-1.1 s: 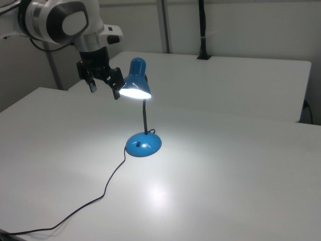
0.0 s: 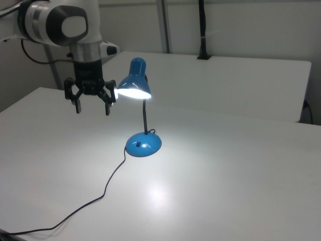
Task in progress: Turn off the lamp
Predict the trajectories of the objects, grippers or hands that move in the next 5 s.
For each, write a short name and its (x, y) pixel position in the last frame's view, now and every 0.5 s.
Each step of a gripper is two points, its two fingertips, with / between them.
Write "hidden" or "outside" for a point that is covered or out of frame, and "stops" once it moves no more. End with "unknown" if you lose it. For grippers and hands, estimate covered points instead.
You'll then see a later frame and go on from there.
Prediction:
gripper: (108, 113)/(81, 111) (102, 141)/(91, 140) (105, 154)/(105, 154) (124, 154)/(124, 154) (136, 157)/(136, 157) (136, 145)/(136, 145) (138, 143)/(138, 143) (139, 145)/(139, 145) (138, 146)/(137, 145) (136, 147)/(136, 147) (117, 158)/(117, 157)

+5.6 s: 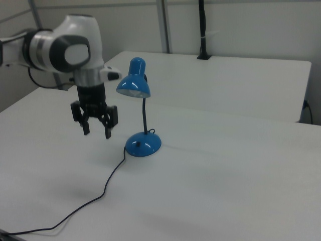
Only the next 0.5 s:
gripper: (108, 138)/(89, 135) (116, 100)/(93, 96)

